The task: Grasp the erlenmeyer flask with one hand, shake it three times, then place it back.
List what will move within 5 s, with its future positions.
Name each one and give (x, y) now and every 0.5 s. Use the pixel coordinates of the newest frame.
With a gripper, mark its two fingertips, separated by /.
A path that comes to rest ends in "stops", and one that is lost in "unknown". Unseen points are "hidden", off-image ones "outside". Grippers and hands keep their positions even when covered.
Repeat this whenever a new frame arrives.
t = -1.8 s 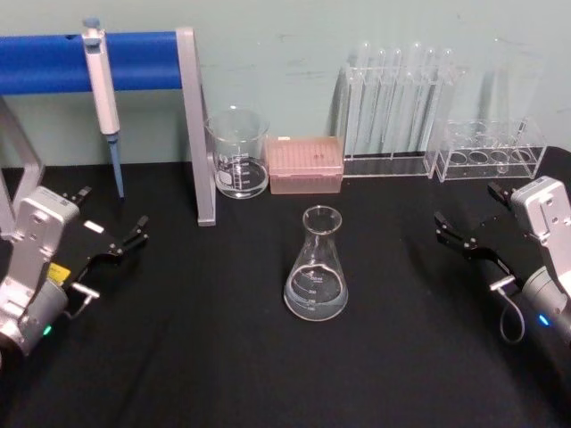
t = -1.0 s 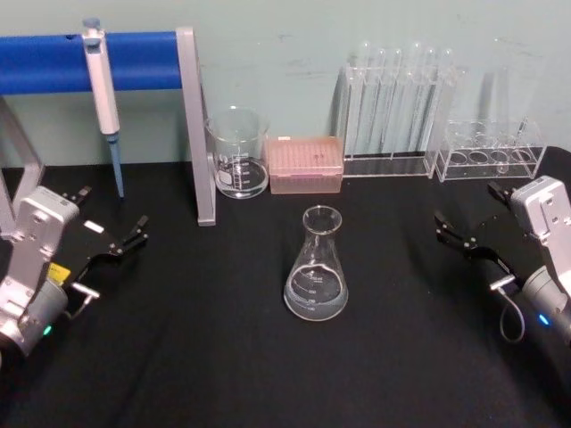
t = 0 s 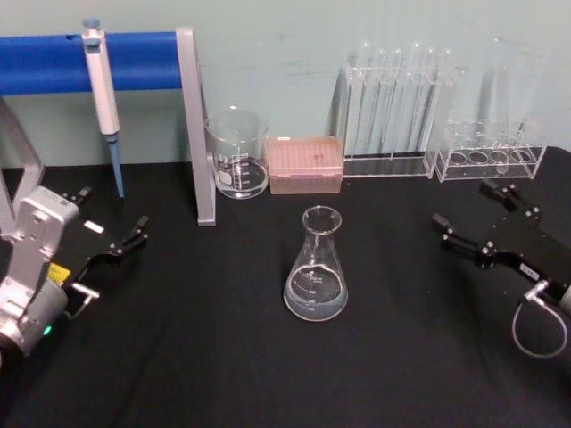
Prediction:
robot's right gripper: (438, 222)/(484, 188) (391, 245)/(426, 204) (356, 255)/(386, 211) (339, 254)/(367, 212) (323, 254)/(349, 214) (310, 256)/(335, 216) (303, 254)/(327, 214) (303, 252)/(328, 213) (304, 252)/(329, 213) (304, 250)/(327, 215) (310, 241)/(321, 223)

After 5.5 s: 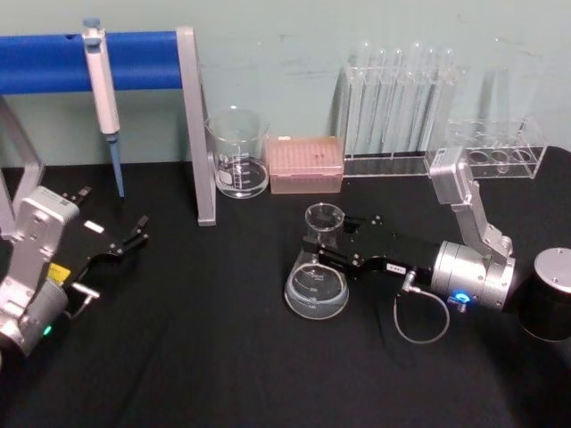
glass erlenmeyer flask: (319, 267) (329, 237) (364, 183) (393, 165) (364, 175) (319, 194) (275, 221) (304, 198) (390, 173) (421, 163) (356, 182)
robot's right gripper: (310, 241)/(321, 223) (320, 212)/(334, 195) (361, 146)/(381, 134) (396, 130)/(420, 120) (380, 138)/(402, 126) (304, 169)/(322, 150) (265, 195)/(280, 172) (300, 168)/(317, 149) (411, 132)/(433, 120) (433, 130)/(456, 120) (342, 152)/(360, 135)

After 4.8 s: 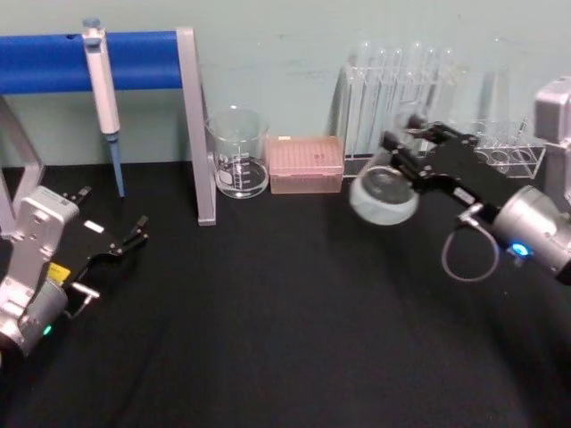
glass erlenmeyer flask: (392, 169) (303, 200) (357, 186) (410, 172) (445, 161) (393, 171) (341, 186) (328, 193) (328, 201) (331, 221) (329, 243)
robot's right gripper: (387, 140)/(407, 126) (296, 173)/(312, 153) (293, 171)/(309, 151) (404, 132)/(425, 119) (453, 130)/(475, 119) (388, 139)/(408, 125) (331, 158)/(348, 142) (324, 162)/(341, 145) (324, 170)/(340, 153) (328, 195)/(343, 178) (321, 217)/(336, 199)

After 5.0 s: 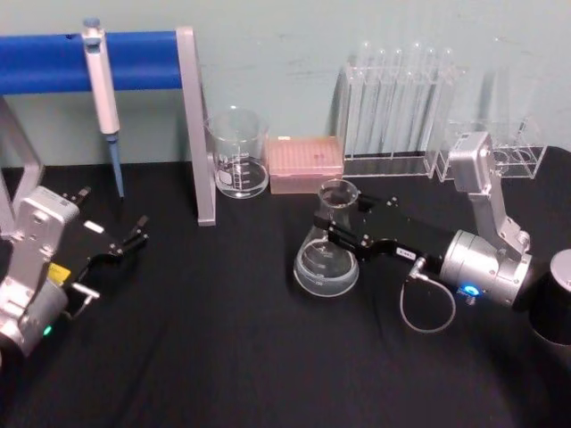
glass erlenmeyer flask: (329, 243) (323, 253) (320, 257) stops
robot's right gripper: (321, 217)/(336, 199) (315, 227)/(328, 209) (310, 231)/(323, 213) (308, 234)/(321, 217) (308, 236)/(320, 219) (308, 236)/(321, 219) (308, 238)/(321, 220) (302, 247)/(328, 213) (301, 248)/(329, 211) (305, 250)/(333, 213) (337, 271)/(363, 232)

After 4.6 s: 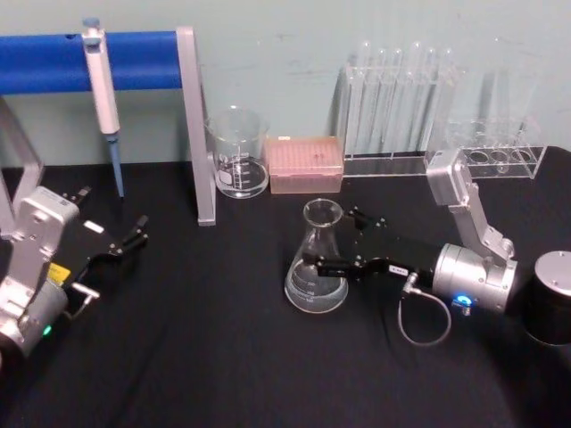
robot's right gripper: (309, 254)/(336, 216) (344, 272)/(371, 234) (384, 200)/(426, 171) (407, 165)/(458, 149) (415, 201)/(465, 186) stops

